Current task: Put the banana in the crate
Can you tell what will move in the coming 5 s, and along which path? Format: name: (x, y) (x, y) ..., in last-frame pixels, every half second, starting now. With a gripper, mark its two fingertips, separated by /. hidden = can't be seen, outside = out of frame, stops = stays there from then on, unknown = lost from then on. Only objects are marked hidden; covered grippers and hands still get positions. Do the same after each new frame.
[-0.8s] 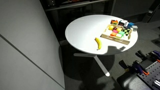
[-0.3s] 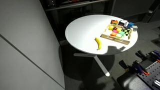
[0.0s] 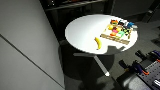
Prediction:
black two-finger gripper: (144, 21)/(148, 22) (144, 21)/(148, 22) (143, 21)/(147, 22) (142, 20)/(146, 21) (135, 16)/(140, 18) (126, 18)/(132, 19) (116, 21)/(124, 20) (109, 28)/(117, 26) (106, 32)/(114, 30) (105, 34)/(114, 31) (104, 35)/(113, 33)

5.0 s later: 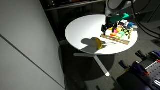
yellow banana: (99, 43) (99, 43) (99, 43) (99, 43) (99, 43) (99, 43) (99, 39) (102, 35) (108, 31) (113, 29) (118, 29)
black two-finger gripper: (104, 35)/(113, 33) (101, 38)/(108, 35) (98, 40)/(105, 37) (97, 41)/(104, 38) (96, 42)/(102, 40) (97, 41)/(100, 40) (97, 38)/(100, 36) (100, 34)/(103, 32) (106, 30)/(109, 29) (112, 27)/(115, 27) (116, 25)/(120, 25)

